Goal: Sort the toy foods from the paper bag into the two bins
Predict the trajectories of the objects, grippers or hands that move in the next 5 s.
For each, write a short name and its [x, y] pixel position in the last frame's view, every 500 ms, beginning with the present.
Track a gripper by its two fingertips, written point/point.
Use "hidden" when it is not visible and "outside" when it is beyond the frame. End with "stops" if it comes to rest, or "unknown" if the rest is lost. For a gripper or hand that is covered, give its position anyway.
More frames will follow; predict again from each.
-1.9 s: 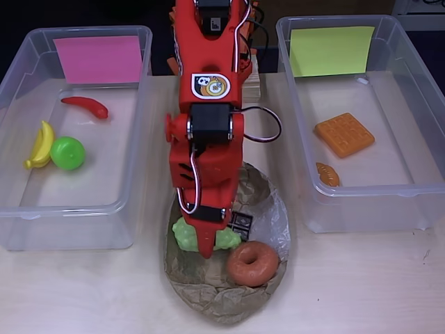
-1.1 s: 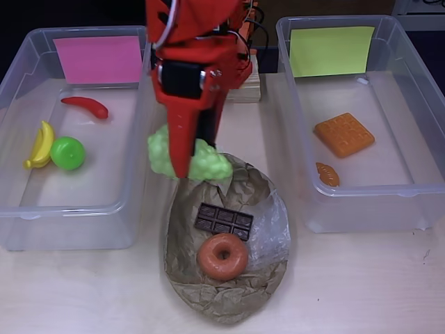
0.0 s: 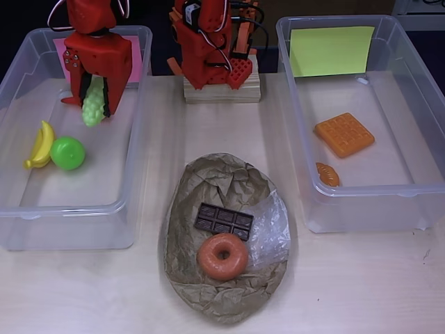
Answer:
green toy grapes: [95, 102] [94, 127] [101, 142] [110, 140] stops
gripper: [108, 115]/[92, 110] [109, 118]/[76, 109] [92, 111]/[27, 94] [163, 172]/[122, 186] [225, 207]/[185, 226] [266, 228]/[227, 253] [259, 249]/[221, 276] [244, 248]/[209, 268] [245, 238]/[222, 254] [253, 190]/[225, 207] [266, 231]/[215, 264]

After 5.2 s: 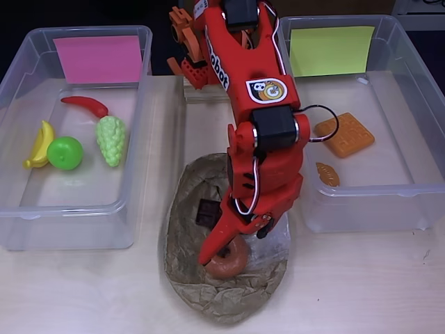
brown toy donut: [224, 255] [233, 242] [230, 228] [223, 212] [228, 120] [276, 122] [325, 124] [365, 124] [374, 116] stops
gripper: [264, 233]/[212, 266] [252, 243]/[210, 269] [248, 238]/[233, 249] [242, 223]/[229, 234] [249, 143]/[233, 150] [318, 70]/[303, 70] [372, 96]/[358, 95] [389, 130]/[350, 131] [382, 109]/[337, 114] [356, 103]/[313, 116] [251, 135]/[212, 156]

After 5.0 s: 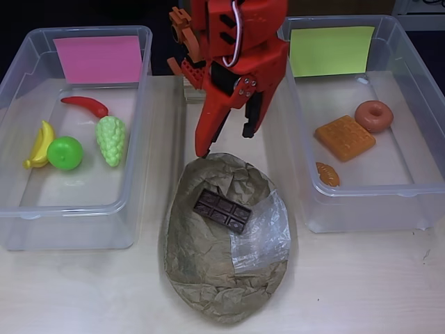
toy chocolate bar: [222, 211] [222, 211] [222, 211] [227, 203] [232, 202] [232, 206] [250, 193] [285, 148] [332, 107] [362, 133] [354, 173]
gripper: [251, 135]/[212, 156] [237, 174]/[220, 205] [233, 191]/[217, 221] [233, 200]/[217, 229] [229, 205]/[213, 233] [233, 212]/[230, 218] [242, 214]/[241, 215] [265, 159]/[264, 161] [340, 113]/[338, 115] [363, 128]/[359, 140] [362, 134]/[358, 148]

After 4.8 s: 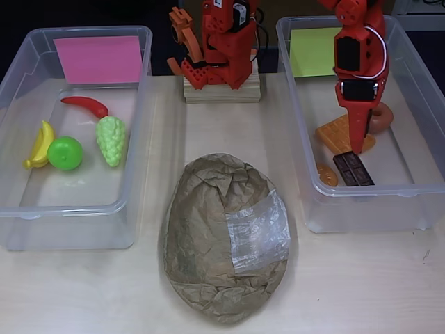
gripper: [364, 135]/[359, 149] [363, 119]/[361, 125] [319, 68]/[319, 68] [272, 75]/[271, 75] [230, 133]/[230, 133] [227, 142]/[227, 142] [223, 143]/[223, 143] [221, 144]/[221, 144] [221, 137]/[221, 137] stops

